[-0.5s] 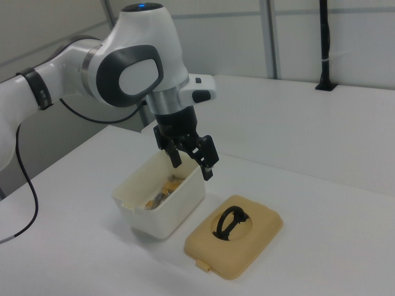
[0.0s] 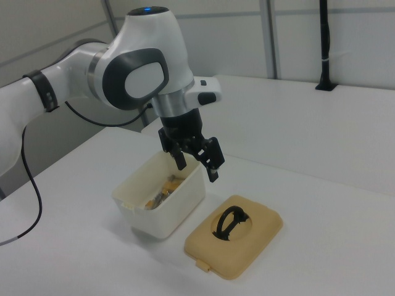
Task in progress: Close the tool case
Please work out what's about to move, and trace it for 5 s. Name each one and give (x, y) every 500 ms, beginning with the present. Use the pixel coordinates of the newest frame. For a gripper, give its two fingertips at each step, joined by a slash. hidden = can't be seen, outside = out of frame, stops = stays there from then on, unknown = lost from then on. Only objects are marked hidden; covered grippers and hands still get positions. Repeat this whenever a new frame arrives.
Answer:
tan lid with black handle: (233, 236) (233, 236) (233, 236) (233, 236) (233, 236) (234, 236) (234, 231) (234, 217) (218, 207) (197, 196) (176, 186)
gripper: (214, 179)/(185, 169) (226, 186)/(197, 176) (238, 203)/(210, 193) (240, 213)/(216, 204) (238, 219)/(217, 209) (234, 219)/(223, 214) (230, 217)/(228, 215) (231, 201)/(228, 199) (220, 180)/(217, 179) (191, 169)/(188, 168) (172, 167)/(169, 166)

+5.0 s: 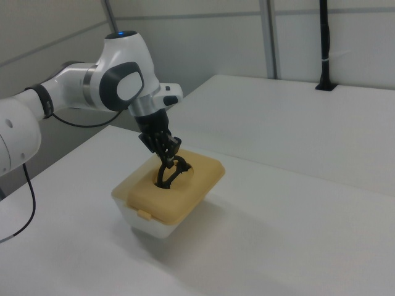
tan lid with black handle: (176, 186) (167, 181) (157, 175) (157, 179) stops
gripper: (172, 167)/(169, 166) (159, 164)/(157, 163) (152, 158)/(149, 157) (155, 161)/(146, 159) (156, 160)/(137, 155) (162, 158)/(139, 154) (182, 162)/(156, 157) (205, 180)/(179, 172) (208, 178)/(180, 169) (210, 183)/(182, 174) (215, 195)/(187, 185)

